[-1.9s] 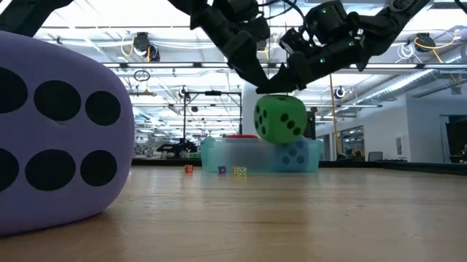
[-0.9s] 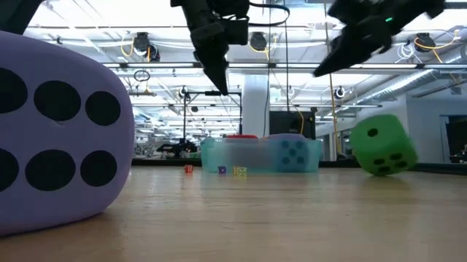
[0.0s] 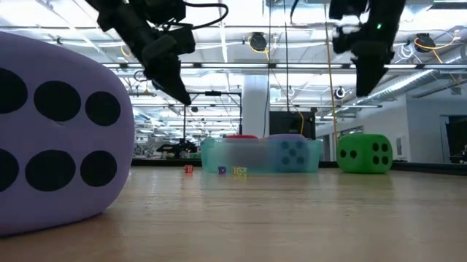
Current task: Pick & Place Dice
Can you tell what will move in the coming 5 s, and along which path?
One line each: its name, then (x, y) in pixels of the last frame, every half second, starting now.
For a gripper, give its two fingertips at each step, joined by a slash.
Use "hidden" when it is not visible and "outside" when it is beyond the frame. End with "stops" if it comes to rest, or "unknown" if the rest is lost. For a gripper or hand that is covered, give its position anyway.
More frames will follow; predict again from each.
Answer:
green foam die: (364, 154) (364, 154) (364, 154) (364, 154) (364, 154) (342, 147) (304, 137) (267, 126) (251, 124) (249, 128) (247, 132)
robot's left gripper: (192, 103)/(192, 103) (193, 109)/(193, 109) (190, 113)/(190, 113) (190, 113)/(190, 113) (190, 113)/(190, 113) (190, 113)/(190, 113) (190, 112)/(190, 112) (192, 110)/(192, 110) (192, 110)/(192, 110) (193, 110)/(193, 109) (205, 99)/(205, 98)
robot's right gripper: (355, 102)/(362, 101) (360, 115)/(347, 119) (367, 119)/(343, 122) (370, 132)/(345, 133) (372, 144)/(348, 147) (365, 148)/(346, 150) (331, 103)/(320, 109) (263, 99)/(257, 101) (260, 121)/(251, 119) (261, 140)/(248, 135) (257, 128)/(246, 127)

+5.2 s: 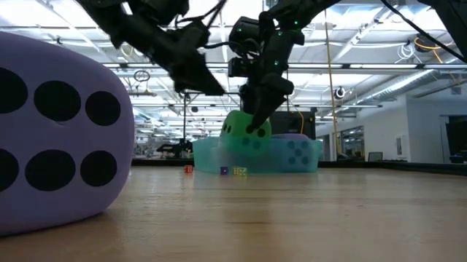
green foam die: (246, 133) (254, 148) (257, 152) stops
robot's left gripper: (227, 91)/(227, 91) (242, 106)/(242, 105) (232, 90)/(232, 90) (186, 116)/(187, 116) (183, 127)/(183, 127) (185, 146)/(185, 146) (210, 148)/(210, 148) (206, 149)/(206, 149) (190, 126)/(190, 126) (182, 46)/(182, 46) (159, 2)/(159, 2)
robot's right gripper: (250, 127)/(240, 125) (249, 126)/(237, 124) (253, 126)/(243, 120) (274, 104)/(273, 103) (303, 137)/(304, 137) (310, 148)/(310, 148) (315, 157)/(315, 157) (313, 158)/(313, 158) (329, 155)/(329, 155) (314, 90)/(314, 90) (325, 58)/(325, 58)

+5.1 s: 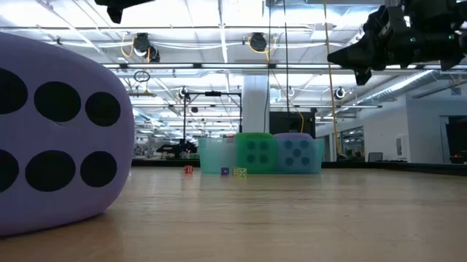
robot's left gripper: outside (153, 25)/(153, 25) (158, 36)/(158, 36) (168, 37)/(167, 36) (177, 8)/(176, 6) outside outside (111, 71)/outside (133, 77)/outside (99, 110)/outside (110, 194)/outside

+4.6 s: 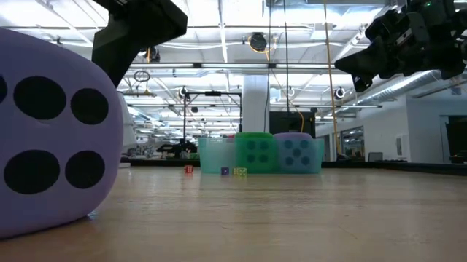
purple foam die: (34, 132) (41, 129) (136, 89) (195, 73) (202, 91) (208, 109) (216, 114) (222, 115) (220, 115) (213, 115) (210, 124)
robot's left gripper: (94, 131)/outside (120, 186)/outside (213, 73)/(218, 48) (189, 87)/(197, 87) (201, 104)/(200, 104) (217, 116)/(214, 116) (231, 102)/(233, 99) (229, 117)/(232, 114) (220, 116)/(222, 113) (216, 112)/(216, 113) (216, 124)/(215, 126)
robot's right gripper: (332, 64)/(332, 64) (332, 64)/(332, 64) (332, 65)/(332, 65) (332, 63)/(332, 63) (329, 74)/(329, 74) (327, 55)/(327, 55) (326, 58)/(326, 58) (326, 61)/(326, 61) stops

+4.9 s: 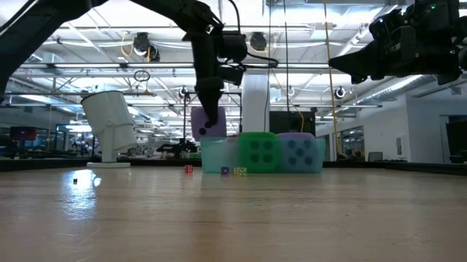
green foam die: (259, 152) (260, 152) (264, 152) (271, 152) (273, 152) (269, 152) (262, 152) (258, 152) stops
purple foam die: (209, 124) (217, 123) (228, 123) (232, 121) (233, 117) (231, 136) (227, 143) (226, 146) (228, 145) stops
translucent teal container: (263, 156) (264, 156) (269, 156) (276, 156) (278, 156) (274, 156) (267, 156) stops
lavender foam die: (297, 153) (299, 153) (303, 153) (309, 153) (311, 153) (307, 153) (300, 153) stops
robot's left gripper: (215, 124)/(215, 125) (225, 117)/(224, 118) (226, 131)/(228, 132) (234, 115)/(237, 117) (235, 114)/(240, 116) (231, 134)/(234, 137) (232, 144)/(231, 148) (231, 144)/(230, 148) (234, 142)/(233, 148) (238, 141)/(235, 147) (238, 138)/(231, 142)
robot's right gripper: (326, 63)/(326, 63) (326, 61)/(326, 61) (326, 62)/(326, 62) (326, 62)/(326, 62) (326, 61)/(326, 61) (326, 61)/(326, 61) (326, 61)/(326, 61) (322, 70)/(322, 70) (286, 100)/(286, 100) (247, 116)/(247, 116) (248, 129)/(248, 129)

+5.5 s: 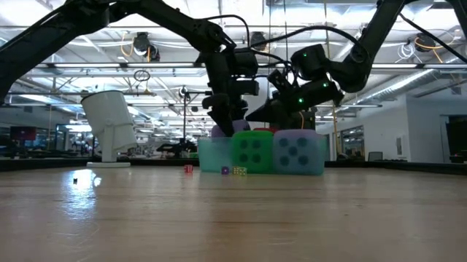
green foam die: (252, 151) (245, 151) (241, 151) (238, 151) (243, 151) (247, 151) (247, 151) (245, 151) stops
purple foam die: (231, 139) (230, 138) (229, 138) (229, 137) (236, 126) (241, 121) (245, 114) (244, 111) (242, 111) (238, 113) (235, 114)
translucent teal container: (262, 156) (258, 156) (256, 156) (255, 156) (265, 157) (271, 157) (271, 157) (269, 157) stops
lavender foam die: (296, 151) (289, 151) (286, 151) (283, 151) (290, 151) stops
orange foam die: hidden (304, 150) (304, 150) (304, 149) (317, 149) (323, 148) stops
small amber die: (236, 170) (236, 170) (236, 170) (232, 171) (229, 171) (229, 171) (229, 171) (227, 171) stops
robot's left gripper: (243, 135)/(232, 138) (244, 134)/(230, 139) (245, 131)/(230, 137) (244, 131)/(226, 134) (250, 125)/(231, 126) (253, 119)/(236, 117) (258, 110)/(242, 102) (265, 109)/(249, 103) (267, 107)/(249, 97) (260, 108)/(243, 104) (255, 113)/(238, 110)
robot's right gripper: (244, 119)/(244, 119) (242, 123)/(242, 123) (243, 125)/(243, 125) (244, 128)/(244, 128) (252, 117)/(252, 117) (253, 112)/(253, 112) (259, 103)/(259, 103) (258, 106)/(258, 106) (259, 110)/(259, 110) (257, 104)/(257, 104) (256, 102)/(256, 102)

